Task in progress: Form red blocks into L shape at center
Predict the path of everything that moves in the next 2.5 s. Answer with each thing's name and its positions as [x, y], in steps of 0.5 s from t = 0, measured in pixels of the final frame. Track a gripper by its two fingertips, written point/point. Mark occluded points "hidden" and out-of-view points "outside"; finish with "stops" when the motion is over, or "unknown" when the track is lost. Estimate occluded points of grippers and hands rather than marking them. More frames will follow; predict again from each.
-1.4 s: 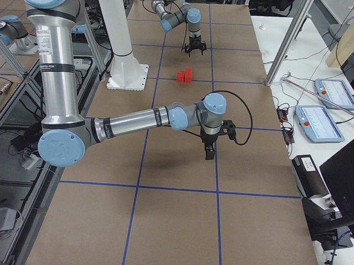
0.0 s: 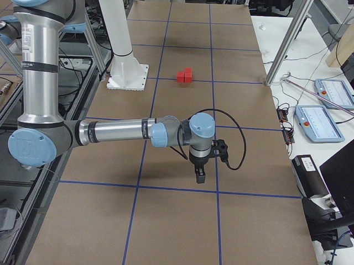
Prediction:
robot's right gripper: [194, 164]/[197, 183] [190, 170]/[193, 189] [190, 171]/[192, 190] stops

